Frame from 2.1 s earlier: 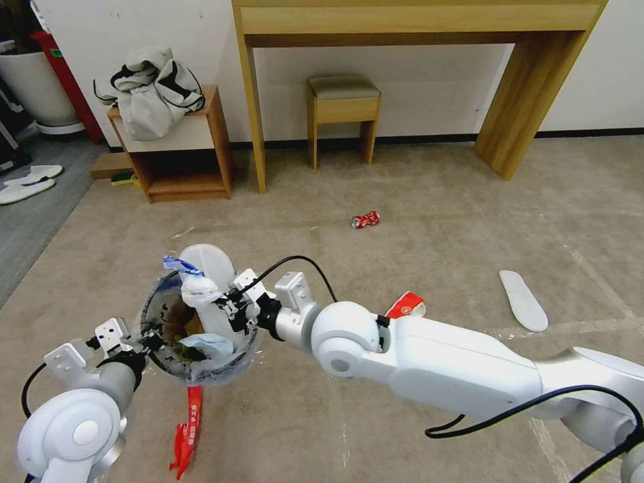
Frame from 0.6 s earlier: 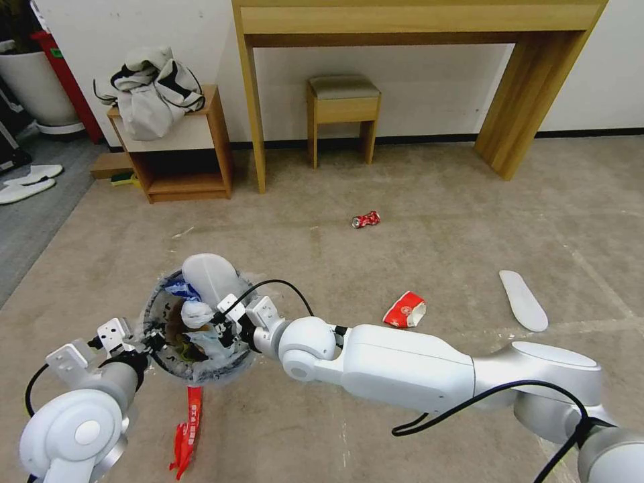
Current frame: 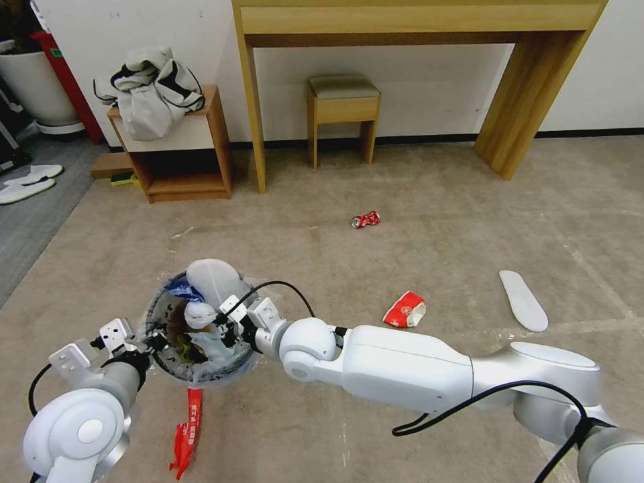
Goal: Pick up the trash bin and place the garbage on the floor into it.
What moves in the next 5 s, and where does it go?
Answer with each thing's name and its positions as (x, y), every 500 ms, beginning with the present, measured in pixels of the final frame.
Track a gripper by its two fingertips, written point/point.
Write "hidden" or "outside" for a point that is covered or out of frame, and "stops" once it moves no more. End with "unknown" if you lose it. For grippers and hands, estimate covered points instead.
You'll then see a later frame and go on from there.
crumpled white and blue wrapper: (195, 307) (192, 313) (189, 318) (187, 324) (191, 329) (191, 330) (191, 329) (189, 327) (189, 329) (186, 331) (180, 333)
white disposable slipper: (221, 302) (220, 301) (219, 300) (217, 298) (214, 292) (212, 288) (214, 289) (214, 292) (214, 293) (209, 295) (203, 295)
robot's left gripper: (164, 327)/(164, 327) (164, 326)/(164, 326) (162, 327)/(162, 326) (162, 327)/(162, 327) (163, 326)/(163, 326) (163, 328)/(163, 328) (162, 328)/(162, 328) (162, 327)/(162, 327) (162, 327)/(162, 326) (157, 327)/(157, 327) (150, 328)/(150, 328)
robot's right gripper: (214, 318)/(214, 318) (213, 321)/(213, 321) (216, 313)/(203, 325) (223, 301)/(191, 330) (219, 291)/(181, 323) (220, 287)/(180, 320) (221, 294)/(180, 326) (226, 305)/(185, 337) (241, 283)/(199, 312) (278, 232)/(234, 256) (401, 132)/(351, 139)

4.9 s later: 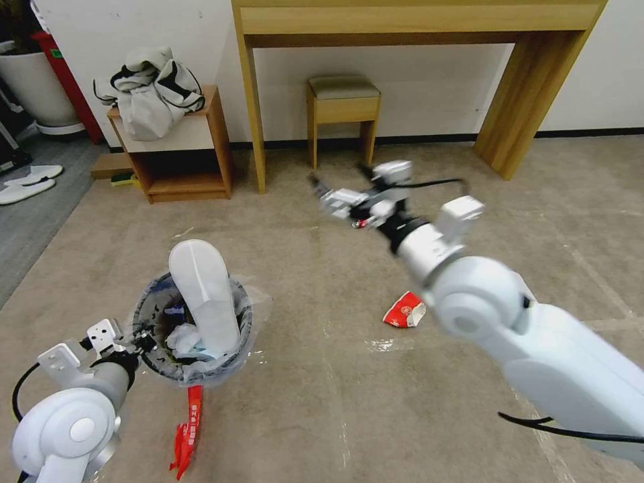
mesh trash bin with plastic liner: (193, 327) (184, 328) (180, 325) (178, 326) (180, 328) (179, 327) (177, 325) stops
crumpled white and blue wrapper: (182, 333) (172, 333) (168, 330) (165, 331) (167, 333) (165, 332) (163, 330) stops
crushed red paper cup: (406, 310) (406, 310) (406, 310) (406, 310) (406, 310) (406, 310) (407, 315) (409, 323) (415, 342) (421, 366) (427, 385)
white disposable slipper: (204, 296) (196, 294) (193, 292) (191, 293) (192, 295) (191, 295) stops
robot's left gripper: (152, 329)/(152, 329) (140, 329)/(140, 329) (136, 325)/(136, 325) (132, 328)/(132, 328) (134, 328)/(134, 328) (132, 326)/(132, 326) (132, 325)/(132, 325) stops
robot's right gripper: (367, 159)/(319, 170) (532, 93)/(472, 94) outside/(605, 139) (604, 220)/(526, 226) (569, 233)/(504, 232) (579, 227)/(513, 224) (584, 231)/(516, 229) (582, 234)/(514, 231) (581, 235)/(513, 233) (578, 236)/(510, 234) (574, 235)/(508, 234)

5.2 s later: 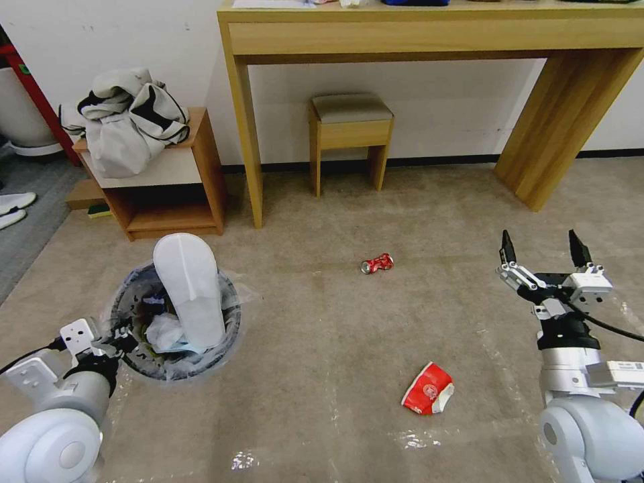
mesh trash bin with plastic liner: (176, 322) (175, 322) (174, 323) (173, 324) (172, 325) (171, 326) (170, 330) (169, 334) (168, 336) stops
crumpled white and blue wrapper: (162, 326) (161, 327) (160, 328) (159, 329) (158, 330) (156, 331) (155, 335) (154, 340) (154, 342) stops
crushed red paper cup: (429, 390) (427, 388) (411, 382) (396, 376) (387, 378) (390, 395) (390, 401) stops
white disposable slipper: (189, 290) (188, 291) (187, 292) (186, 292) (185, 293) (184, 294) (182, 298) (181, 302) (180, 304) stops
robot's left gripper: (130, 321)/(130, 321) (128, 322)/(129, 321) (129, 324)/(129, 324) (126, 324)/(126, 324) (125, 326)/(125, 326) (123, 326)/(123, 326) (123, 333)/(123, 333) (122, 334)/(122, 334) (124, 334)/(124, 333) (122, 339)/(122, 339) (119, 343)/(120, 342)
robot's right gripper: (574, 234)/(508, 233) (572, 236)/(506, 234) (571, 238)/(505, 237) (565, 240)/(499, 239) (562, 241)/(497, 240) (557, 241)/(493, 241) (537, 239)/(478, 240) (510, 321)/(460, 312) (497, 402)/(450, 387) (458, 417)/(416, 404) (428, 415)/(390, 403)

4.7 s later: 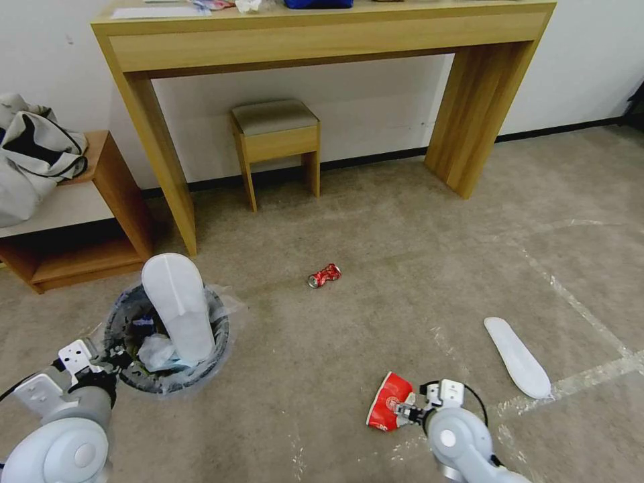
mesh trash bin with plastic liner: (167, 339) (163, 339) (160, 339) (160, 339) (162, 340) (171, 339) (184, 337) (194, 334) (200, 331) (203, 329) (203, 326)
crumpled white and blue wrapper: (154, 346) (150, 346) (147, 346) (147, 346) (149, 347) (159, 347) (173, 346) (185, 344) (191, 340) stops
crushed red paper cup: (390, 402) (390, 402) (391, 403) (392, 403) (403, 394) (398, 332) (377, 238) (323, 188) (239, 220) (209, 263) (209, 285)
white disposable slipper: (178, 307) (174, 307) (171, 307) (171, 307) (173, 307) (182, 306) (195, 304) (206, 301) (212, 299) stops
robot's left gripper: (122, 342)/(122, 341) (117, 342)/(117, 342) (114, 342)/(114, 342) (114, 343)/(115, 343) (116, 344)/(116, 344) (121, 341)/(121, 340) (139, 338)/(139, 338) (153, 339)/(153, 339) (162, 334)/(162, 334) stops
robot's right gripper: (441, 419)/(401, 406) (423, 412)/(385, 400) (417, 404)/(387, 394) (413, 405)/(394, 399) (407, 400)/(407, 400) (431, 312)/(431, 311) (416, 221)/(416, 221) (347, 174)/(347, 174) (244, 212)/(244, 212) (228, 249)/(227, 249) (230, 268)/(230, 268)

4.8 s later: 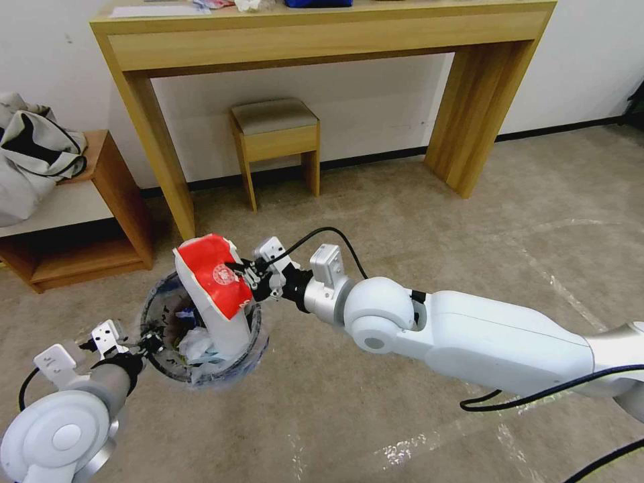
crushed red paper cup: (214, 276) (202, 298) (192, 316) (192, 317) (196, 316) (203, 318) (201, 325) (204, 326) (202, 326) stops
robot's right gripper: (231, 263)/(230, 264) (220, 286)/(220, 286) (203, 307)/(203, 307) (197, 311)/(197, 311) (210, 302)/(209, 302) (217, 307)/(217, 308) (211, 316)/(210, 316) (216, 307)/(208, 317) (230, 288)/(203, 324) (235, 281)/(204, 319) (230, 286)/(197, 325)

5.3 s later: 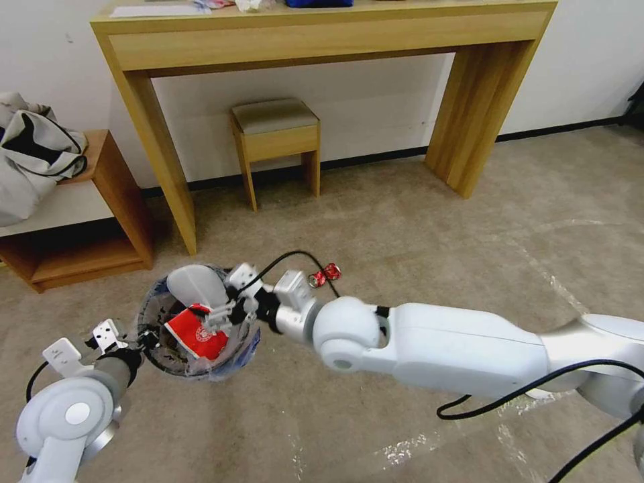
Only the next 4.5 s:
mesh trash bin with plastic liner: (197, 322) (196, 323) (189, 321) (183, 322) (179, 322) (178, 323) (176, 322) stops
crushed red paper cup: (198, 332) (197, 332) (191, 330) (185, 330) (181, 330) (181, 331) stops
white disposable slipper: (204, 300) (203, 302) (197, 300) (191, 300) (187, 301) (187, 301) (184, 301) stops
robot's left gripper: (157, 330)/(158, 330) (156, 331)/(156, 331) (150, 328)/(150, 328) (137, 328)/(137, 328) (134, 328)/(135, 328) (133, 329)/(134, 329) (131, 329)/(131, 329) (128, 326)/(128, 326) (125, 325)/(125, 325) (123, 328)/(123, 328)
robot's right gripper: (229, 266)/(191, 303) (246, 215)/(203, 246) (349, 149)/(323, 158) (492, 115)/(492, 115) (519, 154)/(507, 154) (538, 183)/(529, 183) (630, 198)/(578, 196) (641, 204)/(566, 203) (630, 209)/(555, 209) (614, 212)/(542, 212)

